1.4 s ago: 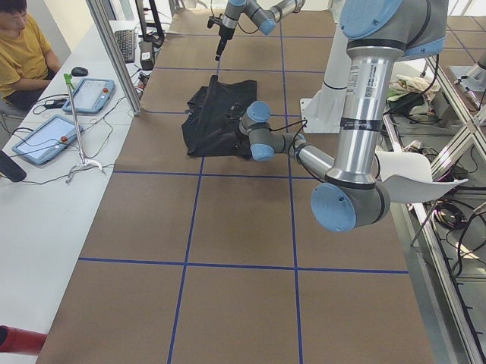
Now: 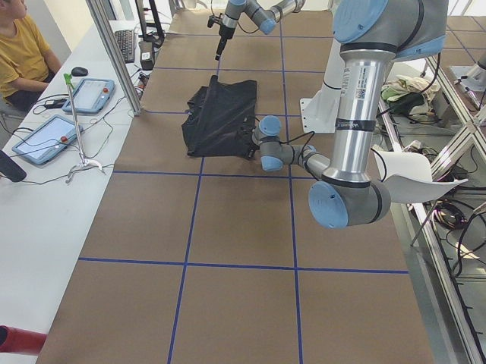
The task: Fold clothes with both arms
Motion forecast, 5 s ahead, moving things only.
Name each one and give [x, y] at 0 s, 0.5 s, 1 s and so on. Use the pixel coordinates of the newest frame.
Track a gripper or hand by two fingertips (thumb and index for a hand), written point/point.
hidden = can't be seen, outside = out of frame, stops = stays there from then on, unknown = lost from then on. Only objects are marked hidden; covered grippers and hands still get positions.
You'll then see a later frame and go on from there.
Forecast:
black garment: [219, 120] [217, 121] [214, 122] [209, 124] [202, 126] [198, 129] [194, 131] stops
human hand on the right: outside outside outside [26, 23]/[23, 17] [27, 24]/[25, 19] [27, 23]/[25, 18] [27, 22]/[26, 17] [32, 26]/[34, 23] [41, 34]/[44, 31] stops
robot's left gripper: [246, 156]/[252, 144] [249, 151]/[249, 149] [240, 151]/[240, 151] [202, 159]/[203, 159] [164, 159]/[164, 159] [150, 161]/[152, 159] [152, 167]/[165, 157] [157, 170]/[172, 157] stops
robot's right gripper: [217, 60]/[220, 53] [217, 60]/[220, 53] [217, 60]/[220, 53] [218, 61]/[220, 54] [218, 61]/[221, 54] [220, 64]/[222, 57] [220, 75]/[224, 69] [215, 92]/[222, 86] [216, 99]/[222, 94] [220, 103]/[226, 97] [221, 104]/[226, 99]

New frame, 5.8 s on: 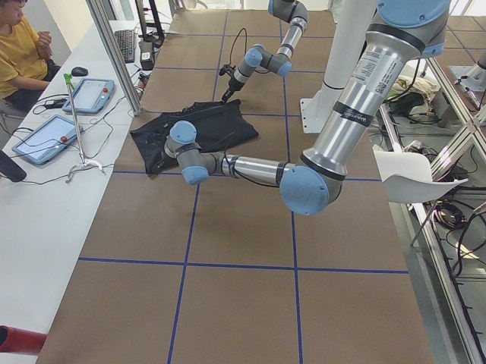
black garment: [192, 132] [194, 131] [198, 129] [210, 126] [218, 123] stops
human hand on the right: [40, 36]/[41, 32] [38, 36]/[38, 33] [37, 37]/[36, 34] [36, 37]/[35, 34] [35, 38]/[33, 35] [34, 38]/[32, 35] [31, 36]/[29, 32] [26, 31]/[23, 28] [23, 28]/[18, 24] outside outside
robot's right gripper: [221, 104]/[224, 101] [223, 102]/[223, 102] [230, 94]/[230, 94] [250, 93]/[250, 93] [256, 94]/[256, 94] [251, 93]/[253, 90] [239, 92]/[242, 83] [230, 104]/[233, 93] [233, 107]/[235, 93] [235, 112]/[235, 98] [240, 112]/[239, 98]

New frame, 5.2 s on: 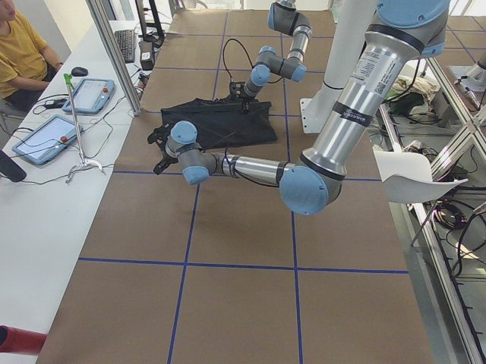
human hand on the left: outside outside outside [12, 17]/[8, 10] [21, 22]/[20, 15] [31, 26]/[33, 21] [28, 25]/[29, 19] [22, 22]/[21, 15] [16, 18]/[13, 12] stops
robot's right gripper: [241, 112]/[240, 98] [244, 111]/[241, 98] [244, 106]/[242, 97] [248, 89]/[245, 82] [246, 88]/[244, 80] [254, 97]/[252, 89] [262, 101]/[259, 95] [261, 100]/[259, 95] [261, 100]/[259, 96] [259, 96]/[259, 96] [265, 91]/[265, 91]

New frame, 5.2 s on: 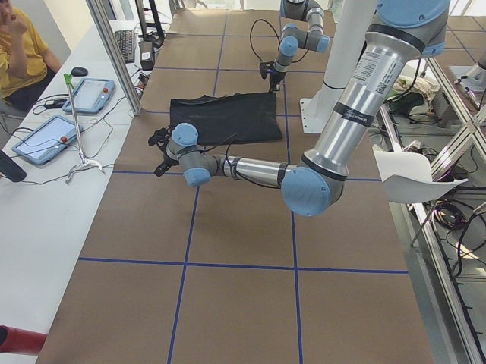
human hand on the left: [13, 20]/[11, 14] [13, 21]/[12, 15] [15, 23]/[14, 17] [27, 40]/[28, 35] [43, 62]/[46, 60] [53, 75]/[58, 75] outside outside outside outside outside
robot's left gripper: [160, 173]/[175, 160] [160, 173]/[175, 160] [161, 168]/[175, 154] [162, 167]/[176, 153] [163, 167]/[176, 153] [163, 168]/[176, 153] [163, 168]/[176, 154] [164, 165]/[177, 151] [194, 147]/[202, 131] [244, 132]/[247, 114] [270, 139]/[270, 122]
robot's right gripper: [270, 92]/[270, 92] [269, 94]/[269, 92] [255, 90]/[254, 80] [239, 94]/[238, 82] [231, 100]/[231, 87] [231, 101]/[230, 87] [227, 96]/[226, 82] [225, 87]/[224, 74] [232, 78]/[231, 67] [240, 77]/[241, 69] [243, 78]/[244, 71]

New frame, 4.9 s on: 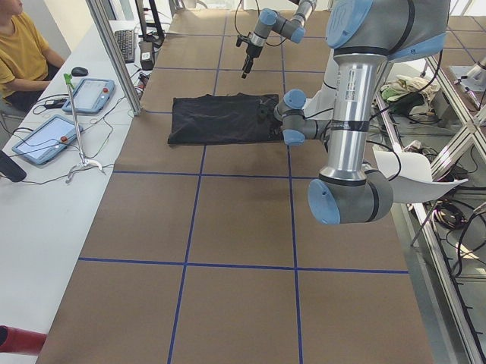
human hand on the left: outside outside outside outside outside outside outside outside outside [49, 52]/[54, 55] [63, 59]/[70, 62]
robot's left gripper: [268, 136]/[267, 119] [275, 142]/[273, 126] [281, 142]/[280, 127] [282, 140]/[281, 130] [281, 139]/[280, 128] [278, 141]/[277, 129] [278, 141]/[277, 130] [277, 135]/[277, 135] stops
robot's right gripper: [243, 78]/[243, 71] [244, 78]/[244, 71] [244, 78]/[244, 71] [244, 77]/[244, 70] [244, 77]/[244, 70] [244, 77]/[244, 70] [244, 77]/[244, 70] [245, 79]/[245, 72] [251, 87]/[253, 81] [250, 96]/[253, 89] [248, 98]/[250, 90]

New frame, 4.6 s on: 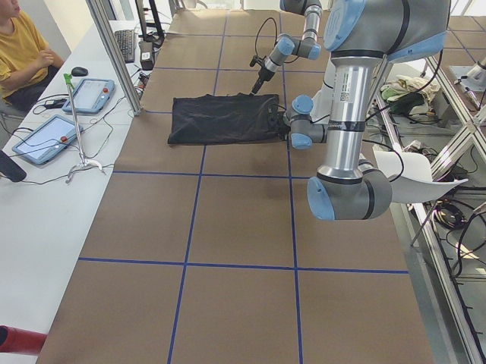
black garment: [226, 119] [226, 119] [226, 119] [226, 119] [226, 119] [227, 119] [227, 118] [230, 116] [235, 112] [228, 113] [221, 114]
human hand on the left: [49, 52]/[54, 55] [67, 60]/[74, 64] [80, 67]/[88, 71] stops
robot's left gripper: [277, 134]/[277, 134] [278, 134]/[277, 134] [278, 134]/[278, 134] [278, 134]/[278, 133] [278, 134]/[278, 133] [278, 133]/[278, 133] [278, 131]/[278, 130] [281, 122]/[281, 121] [283, 113]/[283, 112] [264, 105]/[264, 104] [237, 100]/[237, 100]
robot's right gripper: [250, 97]/[253, 90] [247, 98]/[249, 90] [247, 98]/[248, 91] [247, 100]/[248, 92] [246, 99]/[247, 95] [247, 98]/[247, 97] [248, 96]/[248, 95] [260, 93]/[260, 92] [266, 89]/[266, 88] [257, 85]/[257, 84] [244, 86]/[244, 86]

